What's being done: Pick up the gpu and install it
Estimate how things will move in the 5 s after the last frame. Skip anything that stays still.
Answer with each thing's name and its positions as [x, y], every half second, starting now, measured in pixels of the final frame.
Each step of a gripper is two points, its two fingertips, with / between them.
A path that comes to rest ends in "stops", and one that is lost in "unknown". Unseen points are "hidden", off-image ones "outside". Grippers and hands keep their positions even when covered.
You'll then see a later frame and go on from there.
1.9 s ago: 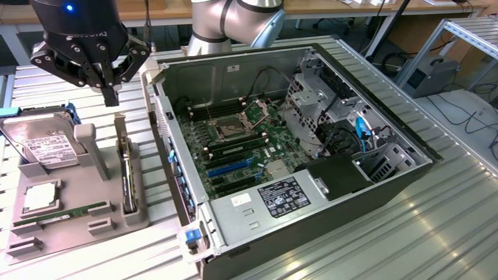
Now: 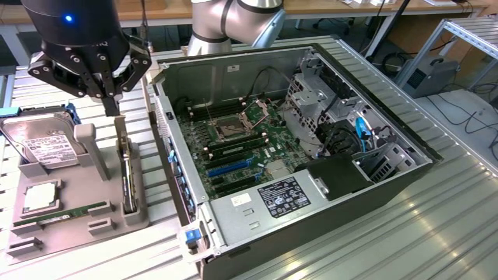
gripper: [114, 111]/[114, 111] [114, 113]/[113, 113] [113, 114]/[113, 114] [112, 116]/[112, 117] [112, 118]/[112, 118] [112, 119]/[111, 120] [112, 121]/[111, 121] [111, 122]/[111, 122] [111, 123]/[111, 123] stops

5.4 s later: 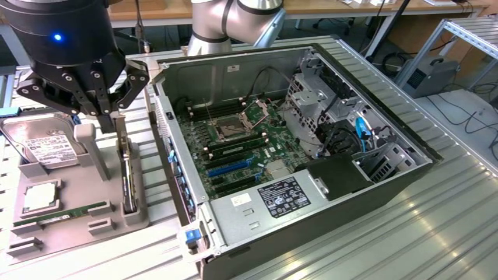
gripper: [110, 128]/[110, 128] [110, 128]/[110, 128] [110, 128]/[110, 128] [113, 128]/[107, 129] [123, 126]/[96, 130] [124, 127]/[97, 132] [124, 130]/[98, 134] [126, 134]/[100, 138] stops

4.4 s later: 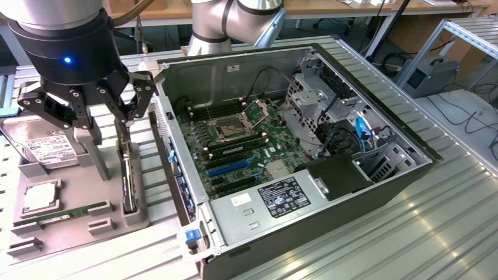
gripper: [126, 136]/[101, 140] [127, 137]/[101, 141] [127, 138]/[102, 142] [127, 139]/[102, 143] [128, 140]/[103, 144] [128, 141]/[103, 145] [128, 142]/[104, 146] stops

